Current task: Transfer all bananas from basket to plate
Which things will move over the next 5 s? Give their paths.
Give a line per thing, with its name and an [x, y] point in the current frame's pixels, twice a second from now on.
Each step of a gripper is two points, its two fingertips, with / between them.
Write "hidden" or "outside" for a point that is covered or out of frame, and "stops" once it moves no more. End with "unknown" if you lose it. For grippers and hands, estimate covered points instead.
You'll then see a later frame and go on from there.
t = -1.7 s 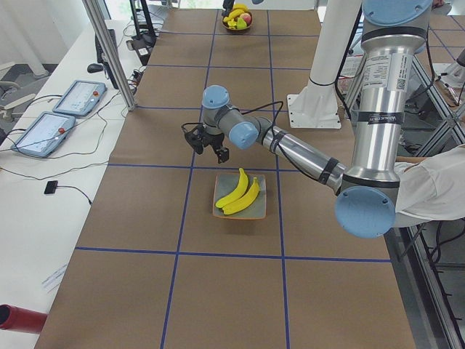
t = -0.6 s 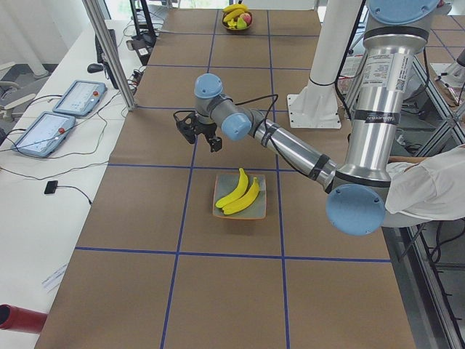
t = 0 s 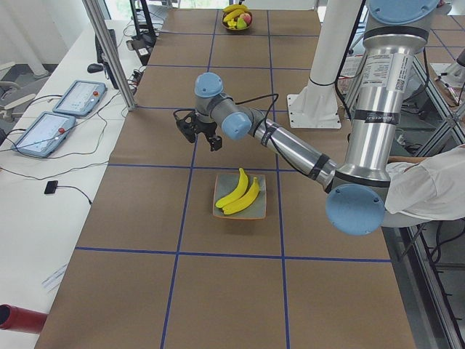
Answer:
yellow banana: [235, 7] [235, 7] [234, 7] [234, 7] [232, 7] [231, 6] [230, 6] [227, 4] [224, 3] [223, 9] [224, 24]
robot's left gripper: [212, 150]/[199, 134] [213, 149]/[199, 134] [213, 149]/[199, 134] [213, 149]/[200, 133] [213, 148]/[200, 132] [214, 148]/[201, 132] [214, 146]/[201, 130] [214, 145]/[200, 129] [213, 143]/[200, 127] [206, 128]/[192, 112] [203, 108]/[189, 93]
robot's right gripper: [242, 6]/outside [244, 9]/[242, 2] [243, 9]/[241, 3] [244, 10]/[242, 5] [244, 10]/[243, 5] [243, 10]/[242, 6] [238, 8]/[238, 5] [236, 0]/outside outside [228, 9]/[228, 8] [223, 26]/[223, 28]

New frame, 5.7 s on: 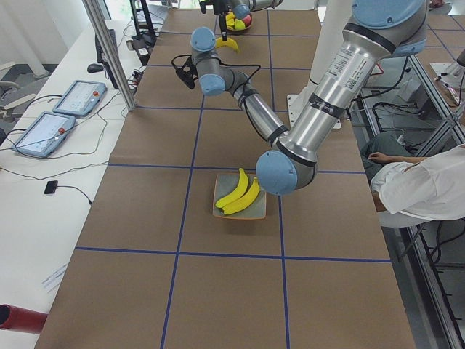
yellow banana: [225, 44] [228, 53] [230, 61] [231, 62] [232, 62] [233, 63] [233, 63] [227, 91] [222, 122] [225, 143] [232, 160]
robot's left gripper: [209, 89]/[195, 74] [216, 80]/[202, 66] [221, 76]/[208, 62] [222, 74]/[210, 60] [219, 73]/[211, 63] [218, 71]/[213, 64] [218, 75]/[212, 69] [206, 97]/[199, 91] [206, 133]/[199, 128] [216, 162]/[209, 158] [223, 177]/[215, 173]
robot's right gripper: [226, 43]/[226, 44] [230, 55]/[230, 57] [233, 61]/[232, 63] [235, 62]/[234, 64] [236, 60]/[235, 62] [236, 60]/[235, 62] [235, 51]/[234, 55] [227, 36]/[227, 40] [218, 32]/[220, 34] stops

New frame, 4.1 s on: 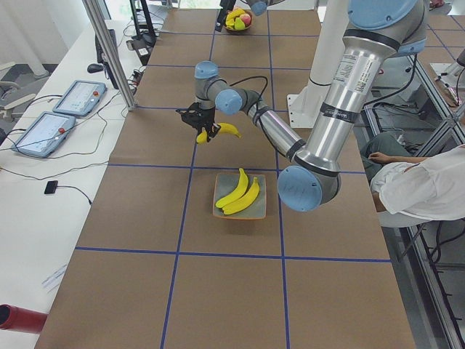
yellow banana: [220, 130] [227, 148] [234, 165] [240, 183] [242, 186] [243, 190] [245, 193] stops
robot's left gripper: [208, 141]/[201, 137] [219, 168]/[212, 164] [224, 181]/[217, 177] [229, 193]/[221, 189] [229, 195]/[221, 191] [231, 196]/[219, 190] [229, 187]/[214, 179] [222, 159]/[209, 148] [219, 148]/[208, 134] [218, 146]/[207, 132] [216, 143]/[206, 128]
robot's right gripper: [218, 32]/[220, 33] [217, 32]/[219, 32] [217, 31]/[219, 31] [218, 30]/[220, 30] [219, 29]/[221, 30] [219, 29]/[221, 29] [220, 26]/[222, 27] [222, 16]/[224, 13] [230, 6]/[229, 1] [235, 10]/[231, 3] [237, 13]/[232, 6]

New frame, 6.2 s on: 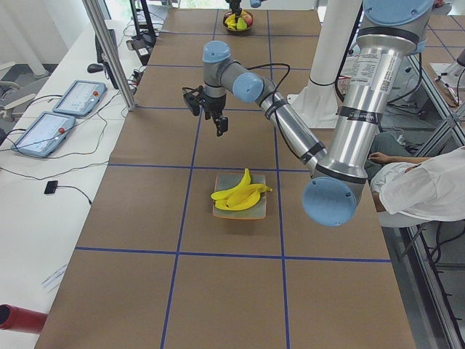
yellow banana: [234, 17] [230, 11] [226, 4] [226, 7] [228, 18] [230, 30] [230, 35] [230, 40] stops
robot's left gripper: [219, 136]/[208, 120] [220, 131]/[208, 116] [218, 125]/[207, 110] [211, 114]/[199, 99] [208, 96]/[196, 80] [211, 76]/[200, 62] [215, 64]/[205, 49] [218, 60]/[208, 46] [220, 59]/[210, 44] [220, 56]/[211, 42] [219, 54]/[212, 43]
robot's right gripper: [238, 21]/[235, 18] [235, 15]/[233, 12] [228, 2]/outside [224, 6]/[223, 5] [223, 16]/[223, 17] [223, 35]/[222, 36] [225, 47]/[224, 48] [225, 49]/[224, 50] [224, 47]/[223, 49] stops

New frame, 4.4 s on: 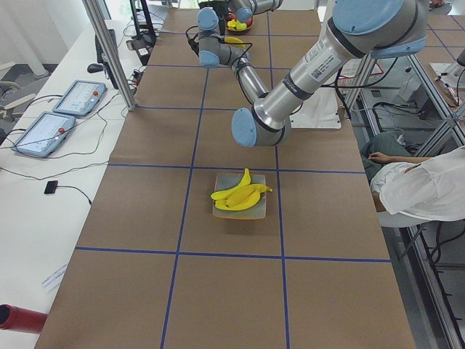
yellow banana: [231, 42] [231, 41] [231, 40] [231, 39] [227, 55] [224, 71] [223, 97] [226, 131] [229, 154] [233, 166] [237, 178]
robot's left gripper: [220, 56]/[210, 43] [219, 54]/[212, 43] [218, 51]/[214, 45] [219, 51]/[214, 44] [215, 55]/[210, 49] [211, 77]/[206, 71] [208, 114]/[201, 108] [214, 143]/[208, 137] [216, 166]/[210, 160] [226, 182]/[221, 177] [225, 187]/[220, 182]
robot's right gripper: [223, 46]/[223, 48] [223, 45]/[223, 47] [222, 45]/[222, 47] [220, 40]/[220, 45] [222, 35]/[222, 41] [220, 25]/[221, 31] [218, 24]/[221, 29] [216, 22]/[218, 26] [217, 17]/[218, 20] stops

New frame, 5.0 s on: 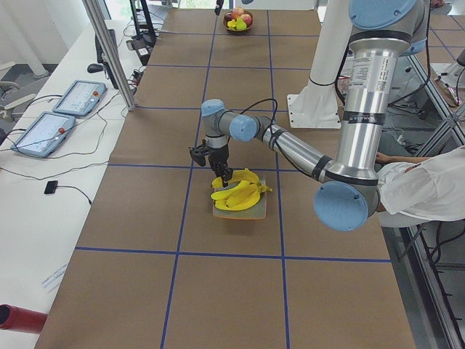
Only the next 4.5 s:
yellow banana: [237, 177] [234, 179] [232, 181] [230, 183] stops
robot's left gripper: [225, 187]/[220, 182] [222, 189]/[217, 185] [220, 190]/[215, 186] [221, 188]/[212, 178] [218, 174]/[209, 161] [208, 168]/[203, 150] [201, 179]/[204, 158] [195, 201]/[202, 178] [196, 220]/[203, 196] [196, 221]/[203, 196]
robot's right gripper: [217, 14]/[218, 16] [217, 14]/[218, 17] [218, 14]/[219, 16] [218, 14]/[219, 16] [217, 11]/[219, 13] [222, 8]/[223, 8] [225, 8]/[226, 4] [229, 2]/outside outside outside

